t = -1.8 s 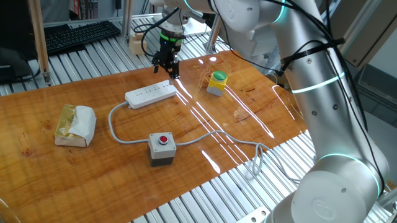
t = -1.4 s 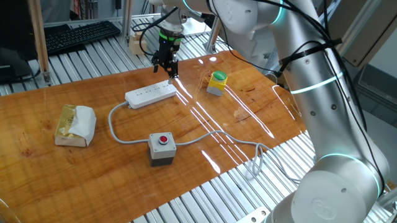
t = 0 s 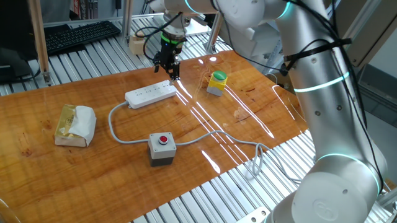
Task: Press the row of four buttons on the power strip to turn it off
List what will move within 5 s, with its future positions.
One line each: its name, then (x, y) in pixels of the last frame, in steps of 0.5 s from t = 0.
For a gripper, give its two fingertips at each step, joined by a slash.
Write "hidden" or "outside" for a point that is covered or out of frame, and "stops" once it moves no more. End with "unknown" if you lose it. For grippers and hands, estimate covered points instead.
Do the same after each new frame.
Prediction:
gripper: (156, 73)/(171, 85) (155, 72)/(170, 84) (157, 75)/(172, 87) (156, 75)/(170, 88) (156, 76)/(170, 89) (155, 76)/(169, 89) (154, 77)/(169, 90) (154, 77)/(168, 91) (154, 78)/(168, 91) (156, 73)/(173, 85) (158, 74)/(179, 83)

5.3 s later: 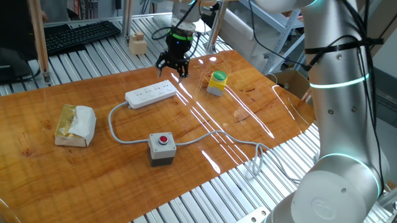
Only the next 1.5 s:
gripper: (159, 77)/(178, 83) (162, 86)/(171, 86) (162, 91)/(162, 91) (159, 95)/(159, 95)

